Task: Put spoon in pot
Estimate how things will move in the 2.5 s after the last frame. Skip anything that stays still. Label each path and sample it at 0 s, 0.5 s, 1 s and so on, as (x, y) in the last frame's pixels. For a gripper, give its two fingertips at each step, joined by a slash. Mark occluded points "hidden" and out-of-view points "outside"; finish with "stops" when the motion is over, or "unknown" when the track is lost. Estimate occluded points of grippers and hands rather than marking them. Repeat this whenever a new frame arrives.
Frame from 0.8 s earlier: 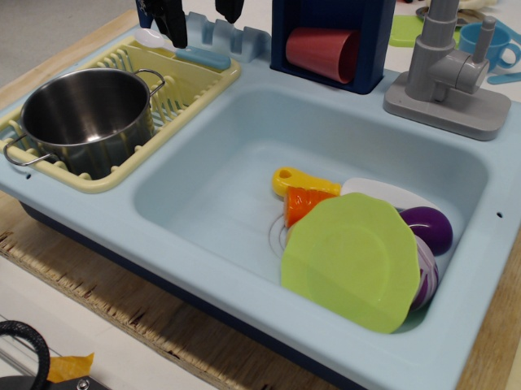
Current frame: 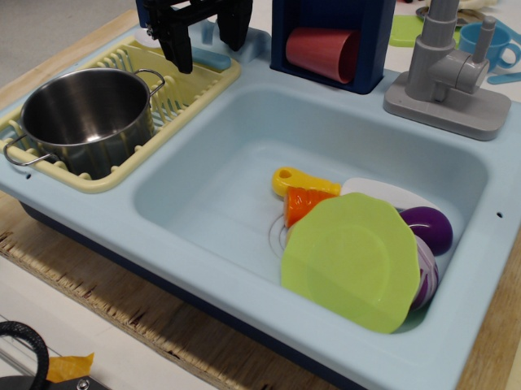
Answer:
white spoon with blue handle: (183, 50) (179, 50) (175, 50) (148, 35) (121, 67) (107, 124)
black robot gripper: (186, 72)/(236, 50) (185, 75)/(221, 56) (183, 77)/(207, 63) (150, 58)/(174, 44) (136, 88)/(157, 76) (125, 117)/(149, 95)

